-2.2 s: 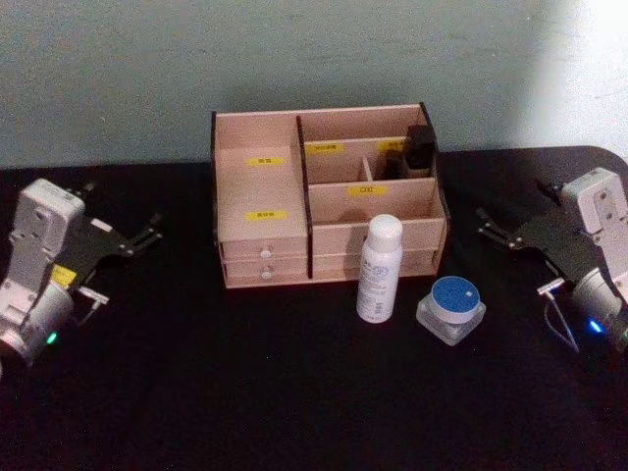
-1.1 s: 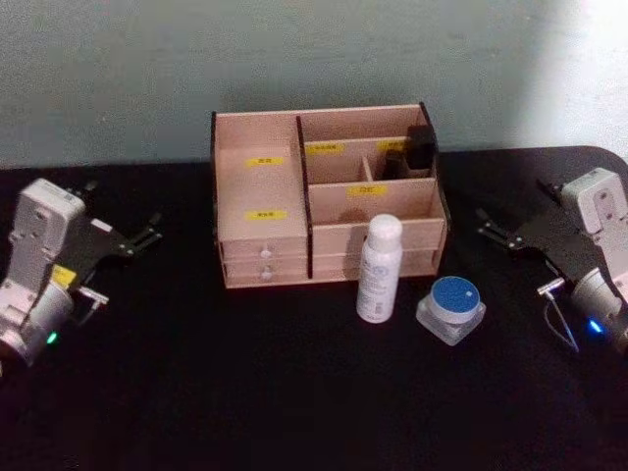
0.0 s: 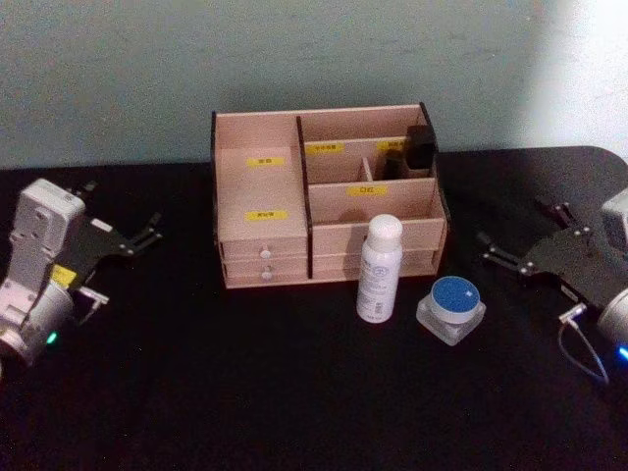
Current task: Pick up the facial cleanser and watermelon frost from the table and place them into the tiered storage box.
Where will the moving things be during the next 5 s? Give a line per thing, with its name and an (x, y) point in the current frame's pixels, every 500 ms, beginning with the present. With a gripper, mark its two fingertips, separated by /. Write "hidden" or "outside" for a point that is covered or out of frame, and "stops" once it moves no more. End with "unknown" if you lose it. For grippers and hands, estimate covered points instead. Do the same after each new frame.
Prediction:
robot's right gripper: (484, 234)/(539, 199) (446, 279)/(495, 236) (406, 295)/(450, 252) (384, 288)/(426, 246) (369, 279)/(410, 239) (365, 276)/(406, 239) (357, 278)/(397, 242) (355, 279)/(396, 242) (355, 278)/(396, 242) (359, 273)/(391, 245) (363, 270)/(387, 248)

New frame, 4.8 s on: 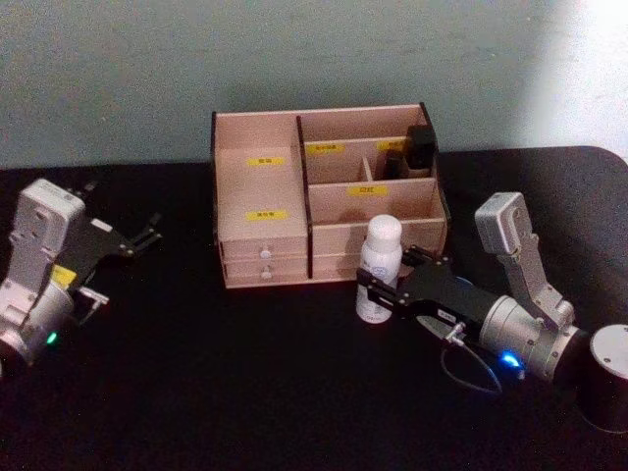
white spray bottle: (380, 269) (380, 269) (388, 258) (385, 206) (382, 153) (371, 121) (357, 116) (354, 122) (350, 135) (348, 145) (347, 149)
robot's right gripper: (363, 270)/(387, 248) (363, 270)/(387, 248) (371, 259)/(396, 237) (379, 193)/(407, 172) (372, 143)/(400, 125) (355, 119)/(383, 102) (339, 114)/(367, 98) (337, 120)/(364, 105) (334, 134)/(361, 119) (332, 145)/(358, 131) (332, 150)/(358, 135)

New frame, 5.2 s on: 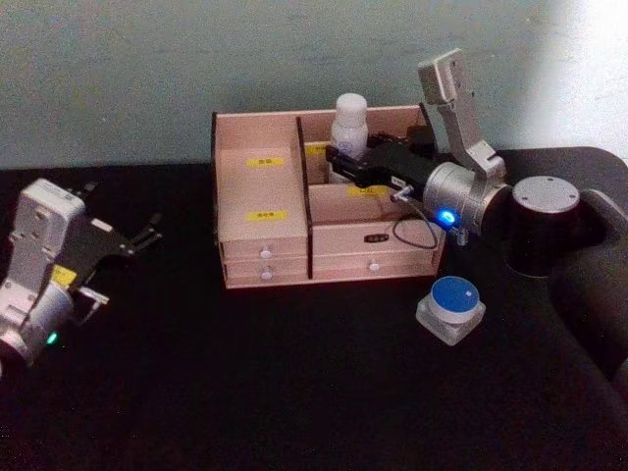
robot's right gripper: (332, 150)/(358, 136) (328, 152)/(361, 134) (324, 156)/(367, 132) (327, 150)/(371, 126) (340, 118)/(386, 95) (387, 129)/(435, 102) (429, 217)/(473, 182) (437, 277)/(480, 243) (437, 295)/(479, 263) (435, 302)/(477, 270) (434, 306)/(475, 274)

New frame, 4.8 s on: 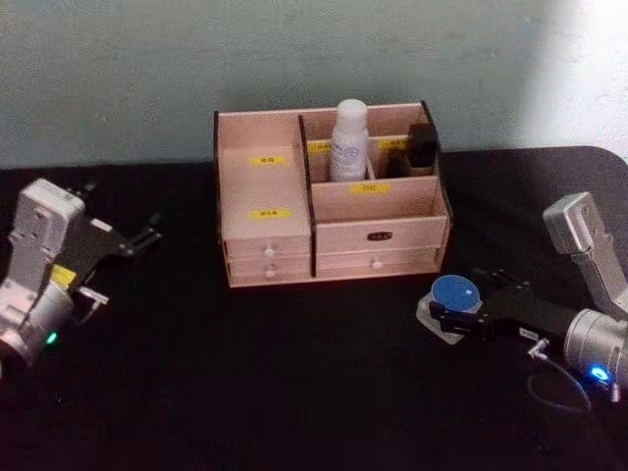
clear jar with blue lid: (451, 309) (451, 309) (451, 309) (451, 309) (451, 309) (451, 309) (453, 307) (453, 306) (444, 300) (415, 282) (374, 251)
robot's right gripper: (435, 305)/(476, 273) (434, 308)/(475, 276) (436, 311)/(477, 279) (437, 310)/(478, 278) (437, 310)/(479, 278) (438, 309)/(477, 279) (442, 305)/(472, 282) (442, 305)/(472, 282) (439, 300)/(468, 276) (404, 281)/(433, 254) (365, 250)/(393, 220)

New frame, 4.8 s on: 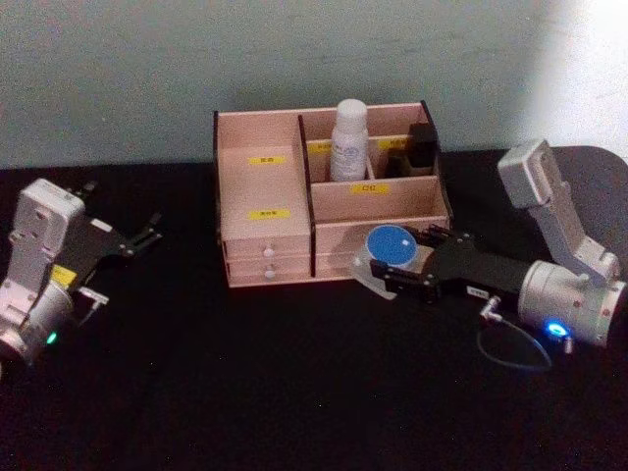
clear jar with blue lid: (387, 261) (350, 232) (313, 209) (284, 196) (274, 191) stops
robot's right gripper: (376, 262)/(404, 231) (340, 234)/(367, 202) (302, 210)/(329, 180) (271, 197)/(298, 168) (261, 191)/(288, 164) (258, 192)/(284, 165) (257, 191)/(284, 165) (258, 190)/(285, 164) (259, 190)/(286, 165) (258, 193)/(288, 165) (255, 196)/(292, 161)

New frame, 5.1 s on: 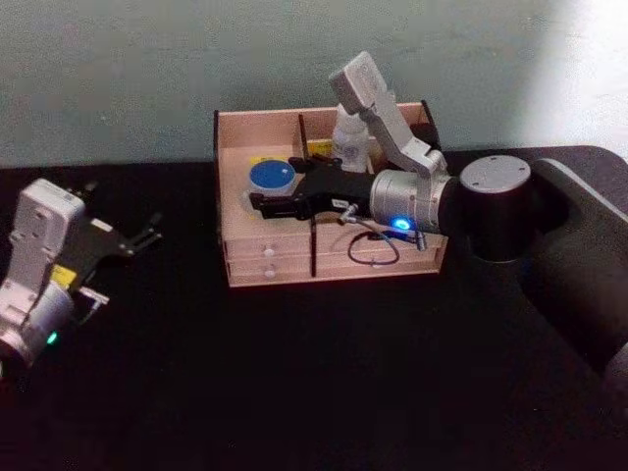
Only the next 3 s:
robot's right gripper: (255, 196)/(292, 161) (258, 173)/(299, 140) (319, 196)/(361, 158) (458, 219)/(512, 190) (524, 218)/(589, 207) (518, 224)/(583, 214) (518, 224)/(583, 213)

